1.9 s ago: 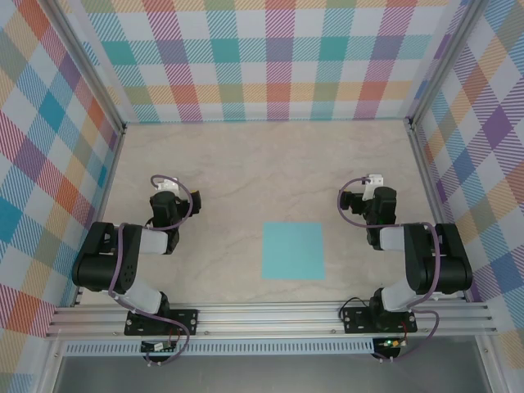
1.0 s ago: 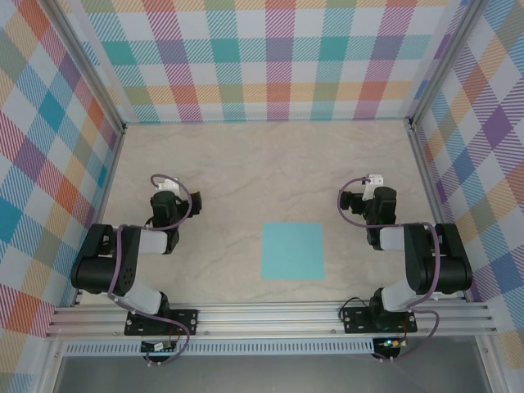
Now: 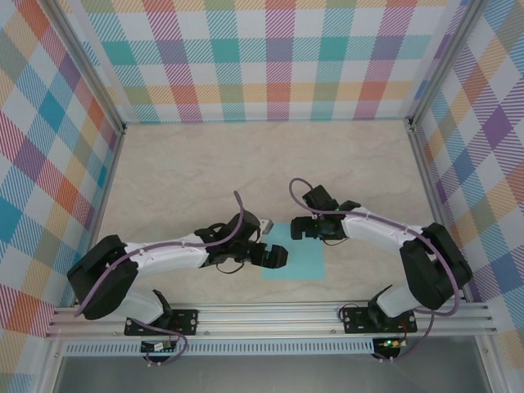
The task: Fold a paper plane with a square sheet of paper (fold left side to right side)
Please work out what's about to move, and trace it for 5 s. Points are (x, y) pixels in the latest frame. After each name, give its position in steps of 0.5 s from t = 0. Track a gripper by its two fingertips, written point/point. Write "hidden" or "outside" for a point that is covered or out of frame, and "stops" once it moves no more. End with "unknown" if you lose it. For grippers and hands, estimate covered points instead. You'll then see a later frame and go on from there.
robot's left gripper: (262, 254)/(285, 259) (270, 262)/(294, 268) (270, 262)/(294, 268) (271, 260)/(295, 266) (271, 260)/(295, 266) (271, 260)/(295, 266) (271, 260)/(294, 266) (272, 258)/(296, 259) (270, 259)/(292, 257) (276, 256)/(287, 255) (276, 248)/(282, 247)
robot's right gripper: (297, 232)/(325, 231) (296, 240)/(324, 238) (290, 248)/(314, 245) (291, 244)/(319, 241) (295, 228)/(322, 224) (292, 233)/(317, 229) (291, 236)/(314, 232) (291, 240)/(313, 237) (292, 238)/(311, 238) (291, 238)/(310, 239) (303, 228)/(321, 233)

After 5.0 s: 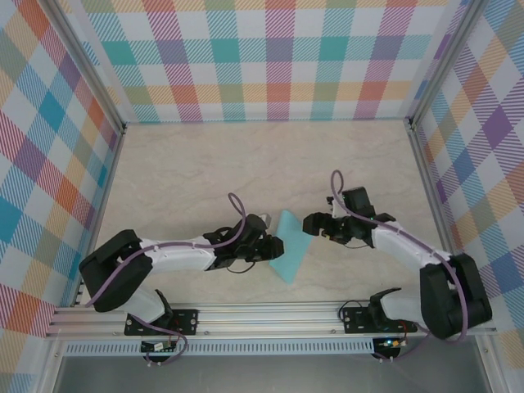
light blue paper sheet: (289, 245) (274, 205) (279, 192) (281, 192) (295, 181) (291, 179) (280, 184) (277, 196) (275, 213) (273, 228) (276, 225)
robot's left gripper: (276, 249)/(282, 248) (261, 211)/(265, 209) (265, 198)/(267, 196) (266, 198)/(269, 196) (225, 191)/(241, 181) (229, 172)/(238, 177) (252, 177)/(256, 186) (253, 188)/(253, 188) (254, 219)/(254, 219) (256, 212)/(256, 212) (257, 211)/(259, 211)
robot's right gripper: (303, 228)/(321, 233) (310, 209)/(319, 219) (297, 194)/(301, 205) (292, 191)/(293, 193) (304, 173)/(304, 173) (299, 175)/(299, 175) (301, 184)/(301, 184) (308, 182)/(308, 182) (303, 219)/(316, 219) (289, 226)/(294, 228) (288, 224)/(292, 226)

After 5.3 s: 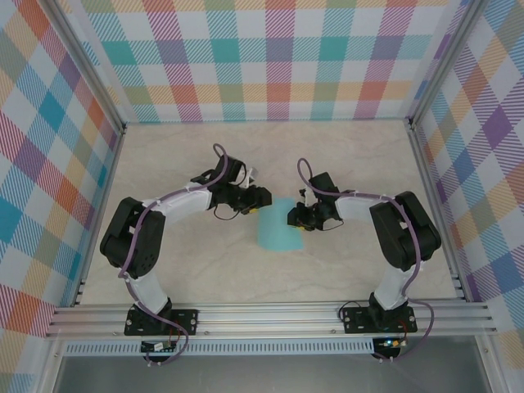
robot's left gripper: (263, 207)/(272, 204) (273, 208)/(284, 201) (275, 209)/(286, 201) (275, 209)/(285, 201) (269, 208)/(281, 201) (262, 224)/(277, 219) (272, 219)/(281, 216) (267, 223)/(279, 220) stops
robot's right gripper: (288, 224)/(293, 226) (285, 223)/(290, 225) (295, 212)/(305, 217) (285, 217)/(292, 223) (287, 220)/(287, 220) (293, 222)/(293, 222) (294, 224)/(294, 224) (295, 225)/(295, 225) (300, 223)/(308, 226) (315, 229)/(319, 231) (315, 231)/(319, 232)

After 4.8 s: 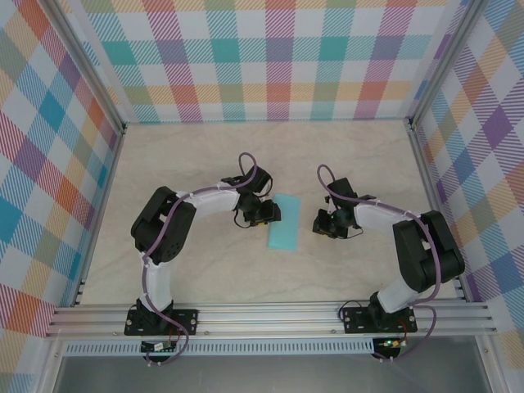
robot's left gripper: (267, 223)/(277, 221) (267, 223)/(278, 221) (267, 223)/(278, 221) (267, 223)/(277, 221) (267, 223)/(277, 221) (267, 223)/(278, 221) (269, 210)/(278, 208) (284, 217)/(288, 216) (277, 220)/(280, 219) (267, 215)/(269, 214) (283, 211)/(284, 211)
robot's right gripper: (315, 231)/(319, 232) (315, 231)/(319, 232) (314, 231)/(318, 232) (307, 232)/(307, 232) (295, 224)/(295, 224) stops

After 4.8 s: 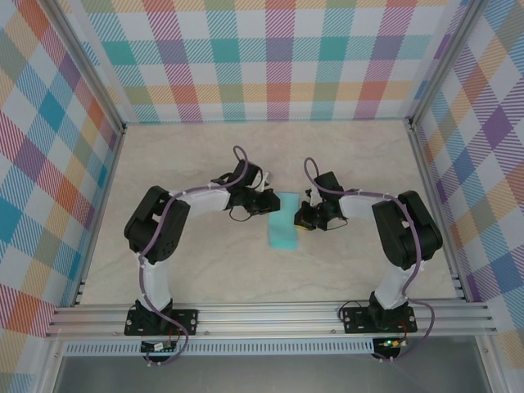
robot's left gripper: (279, 209)/(280, 209) (279, 211)/(281, 211) (271, 195)/(272, 194) (258, 190)/(260, 189) (281, 213)/(283, 212) (280, 212)/(282, 212) (280, 212)/(282, 212) (278, 219)/(280, 219) (276, 230)/(278, 230) (275, 242)/(276, 242) (278, 254)/(280, 254)
robot's right gripper: (295, 225)/(295, 225) (295, 225)/(295, 225) (295, 225)/(295, 225) (295, 225)/(295, 225) (294, 225)/(294, 225) (297, 213)/(297, 213) (286, 201)/(286, 201) (286, 205)/(286, 205) (286, 206)/(286, 206) stops

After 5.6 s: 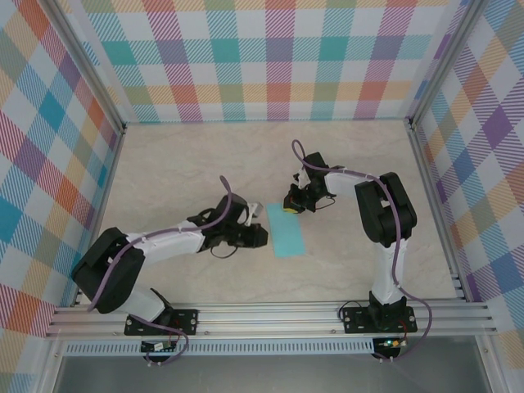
robot's left gripper: (266, 240)/(268, 240) (277, 224)/(278, 224) (278, 226)/(279, 225) (278, 226)/(279, 226) (276, 221)/(277, 221) (267, 203)/(268, 202) (258, 190)/(260, 189) (269, 203)/(275, 202) (271, 208)/(275, 207) stops
robot's right gripper: (285, 209)/(285, 209) (285, 209)/(285, 209) (287, 202)/(288, 202) (290, 239)/(290, 239) (290, 240)/(290, 240) (290, 237)/(290, 237) (291, 240)/(291, 240) (293, 225)/(309, 227) (297, 221)/(313, 228) (293, 217)/(305, 224) (294, 219)/(306, 226)

